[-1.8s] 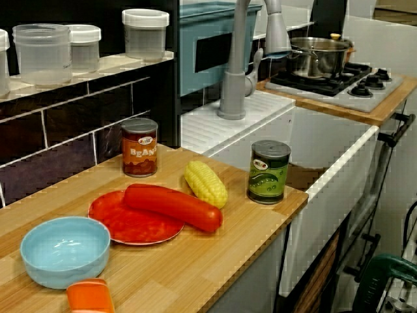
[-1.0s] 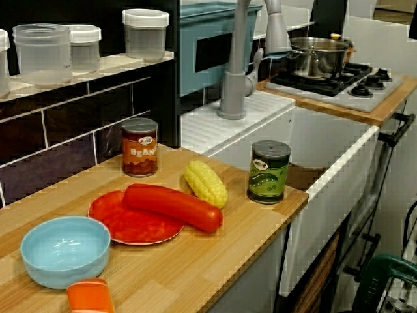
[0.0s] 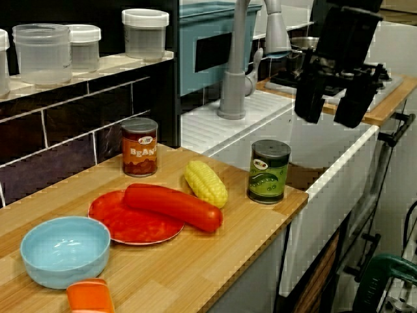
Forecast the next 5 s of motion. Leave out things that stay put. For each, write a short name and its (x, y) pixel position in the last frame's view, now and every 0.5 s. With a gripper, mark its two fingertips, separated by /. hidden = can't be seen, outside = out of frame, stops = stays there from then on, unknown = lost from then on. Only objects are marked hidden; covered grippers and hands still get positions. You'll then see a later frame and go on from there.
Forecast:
green can of peas: (268, 172) (265, 172) (262, 171) (257, 169) (253, 166) (249, 163) (249, 159) (247, 157) (246, 155) (245, 153) (244, 150)
black robot gripper: (311, 121)/(344, 126) (281, 143)/(315, 148) (251, 166)/(287, 171) (246, 168)/(283, 171) (242, 171)/(278, 172) (238, 173)/(276, 171) (238, 172)/(277, 167) (237, 171)/(276, 165) (237, 170)/(274, 162) (237, 168)/(273, 159) (239, 164)/(273, 152)

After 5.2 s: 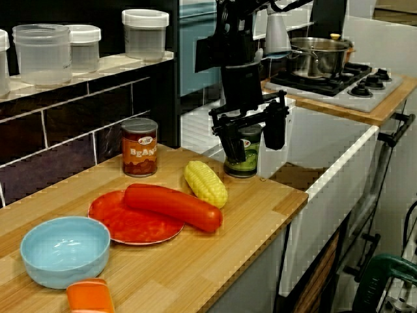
green can of peas: (243, 149) (240, 148) (236, 147) (231, 146) stops
black robot gripper: (240, 162)/(273, 149) (243, 163)/(270, 153) (247, 164)/(266, 156) (251, 164)/(261, 160) (242, 159)/(257, 155) (231, 154)/(254, 147) (219, 148)/(250, 139) (212, 139)/(248, 129) (218, 136)/(250, 125) (224, 134)/(253, 123) (227, 133)/(255, 122)

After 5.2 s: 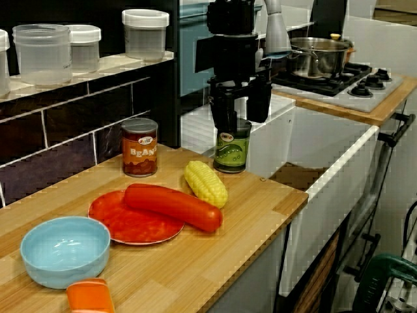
black robot gripper: (229, 132)/(256, 122) (228, 128)/(255, 117) (226, 127)/(252, 113) (222, 129)/(248, 111) (224, 131)/(249, 112) (227, 133)/(251, 112) (230, 134)/(254, 113) (231, 137)/(255, 116) (232, 139)/(256, 120) (231, 142)/(255, 125) (223, 146)/(249, 133)

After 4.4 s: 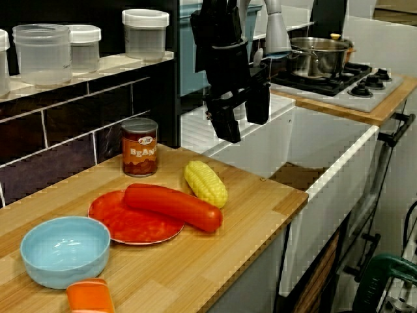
yellow toy corn cob: (206, 185) (206, 185) (206, 185) (206, 185) (206, 185) (207, 185) (208, 185) (210, 185) (210, 186) (213, 181) (222, 157)
black robot gripper: (233, 142)/(257, 124) (224, 146)/(250, 131) (215, 150)/(244, 139) (205, 156)/(238, 146) (195, 161)/(232, 154) (196, 173)/(232, 164) (197, 184)/(232, 175) (198, 196)/(231, 185) (201, 199)/(230, 188) (206, 194)/(231, 184) (217, 169)/(240, 158)

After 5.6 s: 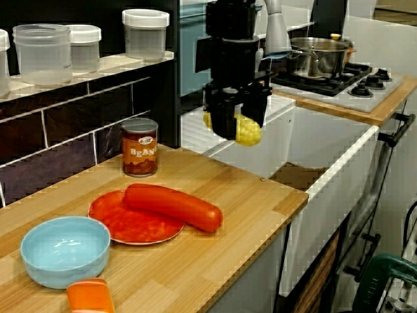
yellow toy corn cob: (233, 128) (251, 115) (265, 105) (272, 97) hidden hidden hidden hidden hidden hidden hidden
black robot gripper: (229, 139)/(251, 127) (247, 126)/(268, 115) (261, 116)/(282, 105) (267, 108)/(290, 98) (268, 107)/(293, 96) (265, 109)/(291, 98) (250, 119)/(275, 109) (234, 129)/(259, 119) (222, 148)/(246, 138) (211, 169)/(234, 160) (200, 185)/(223, 175)

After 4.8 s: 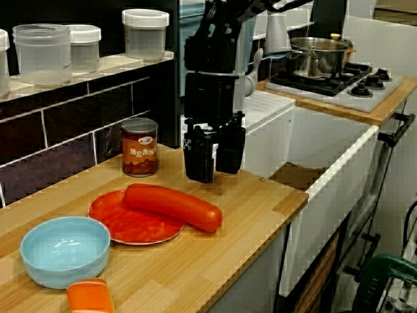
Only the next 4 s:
black robot gripper: (204, 182)/(227, 173) (194, 190)/(217, 179) (185, 197)/(208, 185) (179, 200)/(203, 187) (175, 199)/(201, 185) (169, 200)/(195, 185) (167, 203)/(194, 188) (167, 207)/(193, 192) (166, 211)/(192, 196)

